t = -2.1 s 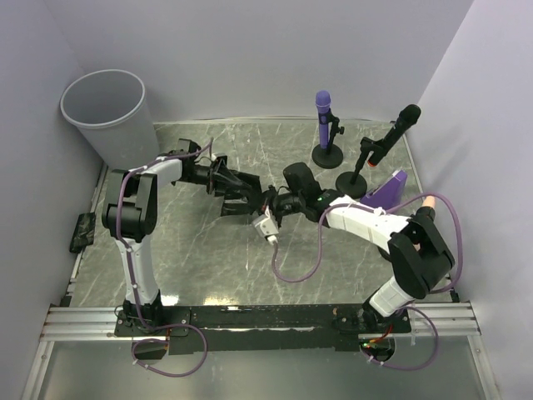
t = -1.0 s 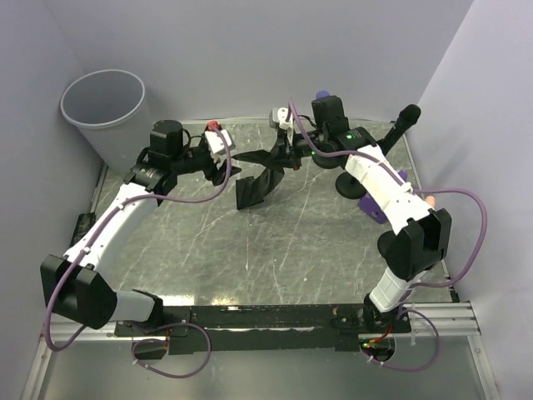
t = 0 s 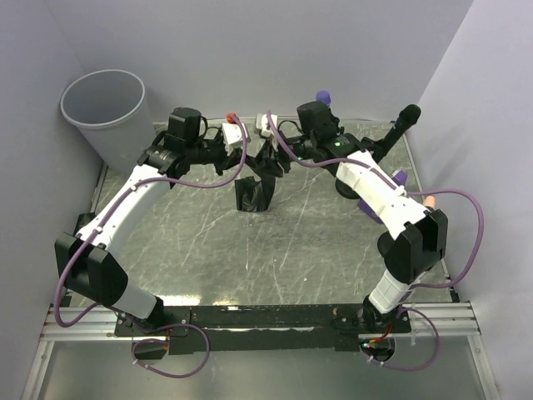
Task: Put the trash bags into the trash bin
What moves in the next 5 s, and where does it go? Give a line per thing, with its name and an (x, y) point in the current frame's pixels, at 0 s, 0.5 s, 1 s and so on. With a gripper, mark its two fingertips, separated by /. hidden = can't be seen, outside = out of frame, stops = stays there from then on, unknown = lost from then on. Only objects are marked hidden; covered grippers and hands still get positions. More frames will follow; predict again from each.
unrolled black trash bag: (256, 183) (256, 184) (253, 178) (255, 179) (254, 180) (253, 173) (248, 171) (251, 172) (250, 178) stops
robot's left gripper: (249, 159)/(249, 159) (245, 162)/(245, 162) (256, 154)/(256, 154) (252, 145)/(252, 145) (249, 152)/(249, 152) (248, 143)/(248, 143) (246, 137)/(246, 137) (251, 140)/(251, 140) (250, 146)/(250, 146) (242, 145)/(242, 145) (243, 142)/(243, 142)
robot's right gripper: (255, 170)/(256, 159) (258, 160)/(258, 160) (247, 149)/(247, 149) (253, 157)/(253, 157) (250, 153)/(250, 153) (248, 141)/(248, 141) (245, 143)/(245, 143) (249, 137)/(249, 137) (245, 139)/(245, 139) (242, 158)/(242, 158) (244, 152)/(244, 152)

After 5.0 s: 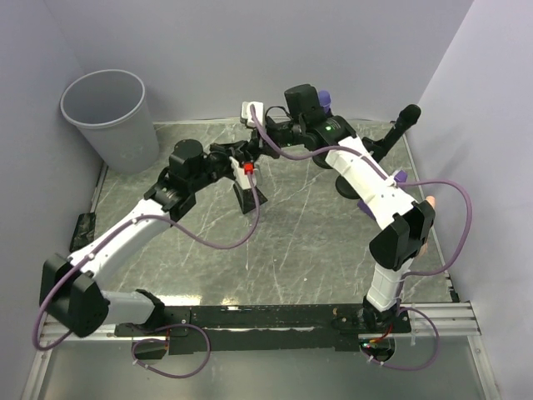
unrolled black trash bag: (249, 180) (251, 177) (249, 174) (250, 173) (251, 177) (248, 169) (252, 168) (253, 172) (253, 177) stops
robot's left gripper: (244, 143)/(244, 143) (245, 136)/(245, 136) (247, 135)/(247, 135) (247, 136)/(247, 136) (247, 136)/(247, 136) (220, 101)/(235, 122) (206, 133)/(209, 137) (240, 146)/(246, 153) (243, 142)/(249, 152) (248, 150)/(248, 150) (245, 147)/(245, 147)
robot's right gripper: (244, 151)/(244, 151) (243, 150)/(243, 150) (245, 140)/(245, 140) (243, 133)/(243, 133) (243, 135)/(243, 135) (245, 137)/(245, 137) (254, 134)/(254, 134) (253, 142)/(253, 142) (246, 152)/(246, 152) (248, 153)/(248, 153) (267, 132)/(268, 129)

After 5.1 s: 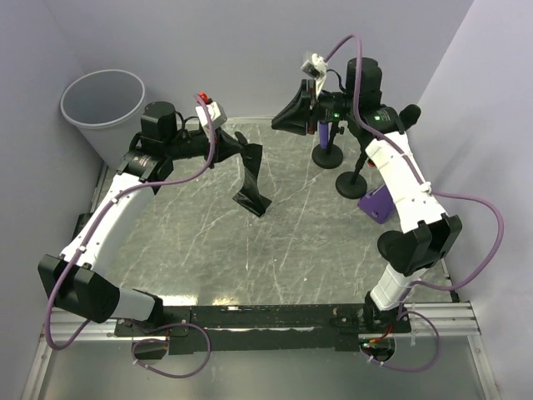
robot's right gripper: (270, 126)/(270, 123) (246, 143)/(246, 141) (244, 145)/(244, 145) (241, 147)/(241, 147) (245, 140)/(245, 140) (241, 150)/(242, 144) (240, 146)/(240, 146) (246, 141)/(246, 141) (239, 154)/(240, 149) (238, 150)/(238, 148) (238, 143)/(238, 143)

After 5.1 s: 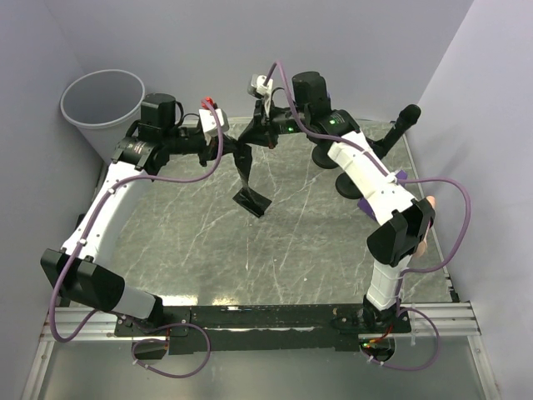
robot's right gripper: (239, 139)/(239, 139) (238, 147)/(239, 141) (236, 143)/(236, 143) (241, 138)/(241, 138) (233, 148)/(234, 141) (231, 149)/(231, 144) (232, 145)/(232, 145) (241, 141)/(241, 141) (230, 150)/(230, 140) (228, 144)/(228, 144) (238, 145)/(238, 145)

